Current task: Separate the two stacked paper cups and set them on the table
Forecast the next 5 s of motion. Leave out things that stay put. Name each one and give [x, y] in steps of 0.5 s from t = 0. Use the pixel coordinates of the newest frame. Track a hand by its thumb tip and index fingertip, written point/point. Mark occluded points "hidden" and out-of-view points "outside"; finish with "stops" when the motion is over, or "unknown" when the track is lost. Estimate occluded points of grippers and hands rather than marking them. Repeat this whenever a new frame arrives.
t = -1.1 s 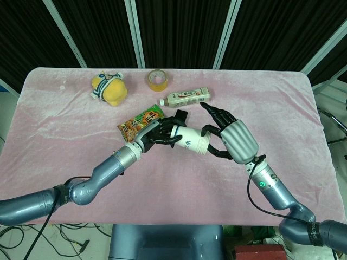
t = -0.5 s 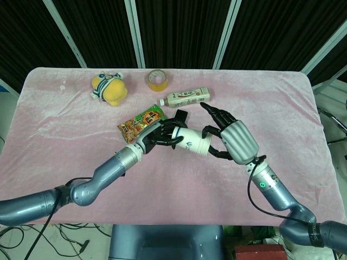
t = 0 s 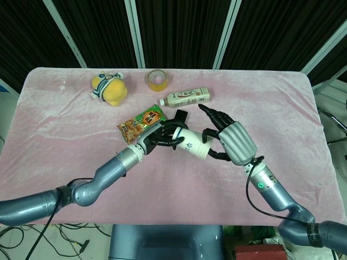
white paper cup: [189, 141] [187, 141] [170, 137] [146, 144] [132, 150] [125, 153] [122, 155] stops
stack of white paper cups: [195, 144] [199, 145] [216, 144] [232, 158] [235, 166] [232, 165] [232, 168] [234, 168] [234, 166] [234, 163] [234, 163]
left robot hand: [183, 139]/[188, 128] [181, 139]/[185, 128] [164, 136]/[167, 124] [143, 146]/[147, 132] [133, 154]/[138, 139] [127, 159]/[133, 144] [122, 165]/[132, 143] [121, 166]/[133, 137] [123, 163]/[133, 132] [114, 159]/[124, 127] [104, 156]/[112, 121]
right robot hand: [208, 151]/[204, 142] [213, 152]/[209, 142] [229, 149]/[227, 140] [240, 158]/[238, 150] [239, 163]/[238, 157] [235, 162]/[233, 156] [235, 164]/[233, 158] [236, 164]/[233, 158] [236, 162]/[231, 153] [245, 155]/[239, 133] [261, 147]/[257, 114]

